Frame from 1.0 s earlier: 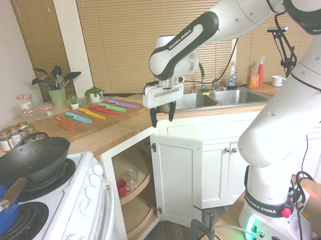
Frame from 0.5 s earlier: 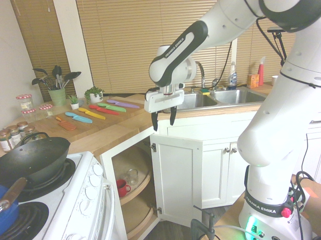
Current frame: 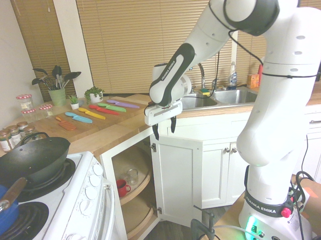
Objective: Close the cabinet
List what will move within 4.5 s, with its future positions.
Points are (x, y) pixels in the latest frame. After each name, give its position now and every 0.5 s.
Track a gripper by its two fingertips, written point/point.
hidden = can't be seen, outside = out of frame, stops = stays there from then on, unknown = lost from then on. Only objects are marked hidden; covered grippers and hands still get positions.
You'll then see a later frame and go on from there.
white cabinet door: (178, 181) (178, 181) (178, 181) (178, 181) (178, 181) (178, 181) (178, 181) (170, 186) (162, 190) (156, 194)
robot gripper: (157, 140)/(173, 133) (160, 139)/(175, 134) (170, 137)/(184, 133) (180, 135)/(194, 132) (185, 136)/(199, 134) (184, 140)/(197, 139) (183, 145)/(196, 143) (171, 151)/(183, 149) (159, 157)/(169, 155) (150, 161)/(159, 159)

